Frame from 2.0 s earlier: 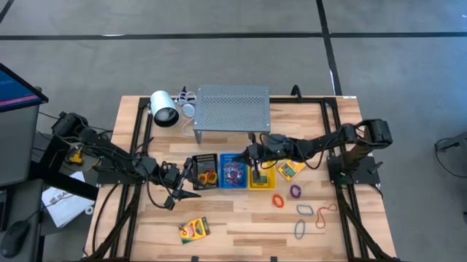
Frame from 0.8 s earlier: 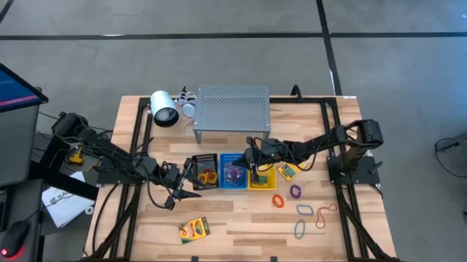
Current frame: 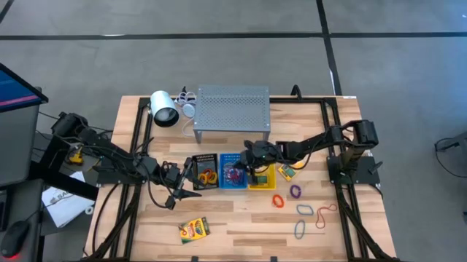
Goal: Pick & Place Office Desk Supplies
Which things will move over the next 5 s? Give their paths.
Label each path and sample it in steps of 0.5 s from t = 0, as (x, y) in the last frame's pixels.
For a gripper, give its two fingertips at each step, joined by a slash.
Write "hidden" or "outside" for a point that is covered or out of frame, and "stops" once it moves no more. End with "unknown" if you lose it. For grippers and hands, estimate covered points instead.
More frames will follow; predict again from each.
robot's left gripper: (205, 186)/(202, 195) (205, 186)/(202, 195) (206, 187)/(202, 196) (206, 187)/(202, 196) (206, 188)/(202, 196) (209, 200)/(206, 209) (209, 209)/(206, 216) (211, 213)/(206, 219) (204, 219)/(198, 224) (204, 208)/(197, 214) (205, 204)/(199, 209)
robot's right gripper: (233, 167)/(233, 167) (235, 169)/(235, 169) (235, 173)/(235, 167) (235, 170)/(233, 159) (245, 194)/(239, 185) (248, 205)/(242, 195) (255, 202)/(248, 193) (274, 197)/(267, 187) (271, 196)/(265, 186) (257, 200)/(252, 190) (253, 204)/(248, 194)

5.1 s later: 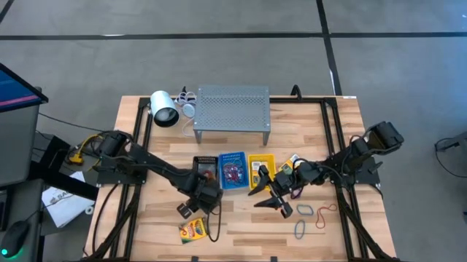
yellow crayon box: (194, 230) (194, 230) (194, 230) (194, 230) (194, 230) (194, 230) (194, 231) (193, 233) (197, 231) (207, 224) (218, 210)
robot's left gripper: (205, 202)/(199, 207) (205, 204)/(199, 210) (210, 219)/(202, 224) (215, 220)/(208, 224) (208, 223)/(201, 227) (206, 224)/(199, 228) (203, 225)/(200, 227) (203, 226)/(201, 226) (204, 223)/(204, 224) (211, 217)/(211, 217) (219, 207)/(219, 208)
robot's right gripper: (254, 206)/(248, 196) (253, 207)/(248, 197) (254, 208)/(249, 198) (257, 214)/(251, 204) (259, 217)/(252, 207) (258, 217)/(252, 207) (258, 217)/(252, 207) (258, 217)/(252, 207) (258, 217)/(252, 207) (256, 216)/(251, 206) (251, 207)/(247, 197)

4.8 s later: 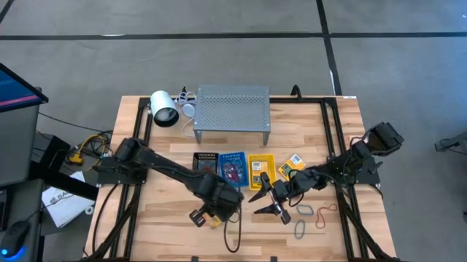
yellow crayon box: (215, 216) (223, 201) (231, 186) (239, 170) (242, 166) (244, 162) (247, 161) (251, 162) (254, 163) stops
robot's left gripper: (216, 212)/(216, 212) (221, 204)/(221, 204) (235, 182)/(235, 182) (241, 165)/(240, 165) (242, 164)/(242, 164) (239, 154)/(239, 154) (247, 155)/(247, 155) (250, 157)/(250, 157) stops
robot's right gripper: (253, 212)/(249, 202) (246, 195)/(243, 186) (242, 185)/(241, 173) (240, 170)/(240, 159) (240, 170)/(240, 159) (247, 169)/(247, 157) (247, 167)/(247, 155) (248, 166)/(247, 154) (249, 165)/(248, 158) stops

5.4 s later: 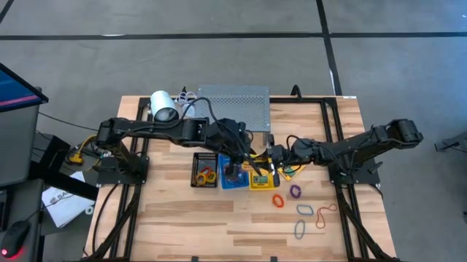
robot's left gripper: (256, 155)/(255, 159) (249, 155)/(247, 164) (226, 156)/(223, 165) (222, 164)/(219, 173) (222, 164)/(219, 173) (222, 164)/(219, 173) (222, 165)/(219, 173) (222, 165)/(219, 173) (222, 166)/(220, 174) (231, 176)/(229, 184) (230, 181)/(228, 189)
robot's right gripper: (249, 163)/(249, 162) (260, 158)/(260, 156) (265, 161)/(265, 160) (256, 162)/(256, 160) (255, 161)/(255, 159) (255, 163)/(255, 156) (255, 169)/(254, 157) (262, 171)/(260, 158) (270, 168)/(267, 156) (279, 197)/(273, 186) (283, 207)/(284, 196)

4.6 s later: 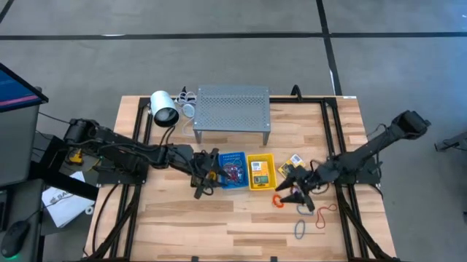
purple hair tie: (296, 191) hidden hidden hidden hidden hidden hidden (287, 195) (272, 193) (256, 192) (251, 191)
robot's left gripper: (231, 178)/(229, 185) (230, 181)/(228, 189) (229, 183)/(227, 191) (228, 188)/(225, 196) (229, 188)/(225, 196) (229, 188)/(225, 196) (228, 189)/(225, 196) (228, 189)/(225, 196) (228, 189)/(225, 196) (229, 189)/(225, 197) (233, 174)/(231, 182)
robot's right gripper: (280, 201)/(276, 191) (282, 207)/(284, 196) (286, 201)/(293, 193) (290, 198)/(297, 191) (288, 201)/(295, 194) (291, 200)/(294, 197) (294, 199)/(295, 198) (292, 199)/(292, 198) (275, 200)/(275, 199) (258, 198)/(258, 197) (257, 195)/(257, 194)

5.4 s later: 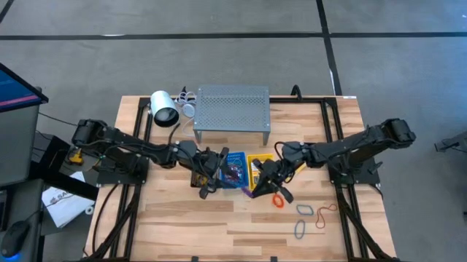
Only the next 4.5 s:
purple hair tie: (247, 192) (247, 192) (245, 191) (243, 190) (240, 189) (239, 189) (229, 177) (213, 169) (208, 165) (208, 166)
robot's left gripper: (240, 179)/(237, 187) (238, 183)/(234, 191) (239, 180)/(235, 188) (238, 183)/(234, 191) (237, 187)/(236, 189) (236, 188)/(236, 189) (229, 182)/(229, 183) (212, 169)/(212, 170) (207, 164)/(207, 165) (207, 165)/(207, 166)
robot's right gripper: (252, 197)/(251, 196) (252, 197)/(251, 196) (249, 195)/(249, 195) (242, 193)/(242, 193) (242, 193)/(242, 192) (247, 198)/(243, 194) (254, 191)/(244, 180) (267, 179)/(261, 165) (286, 183)/(282, 169) (290, 189)/(284, 176)

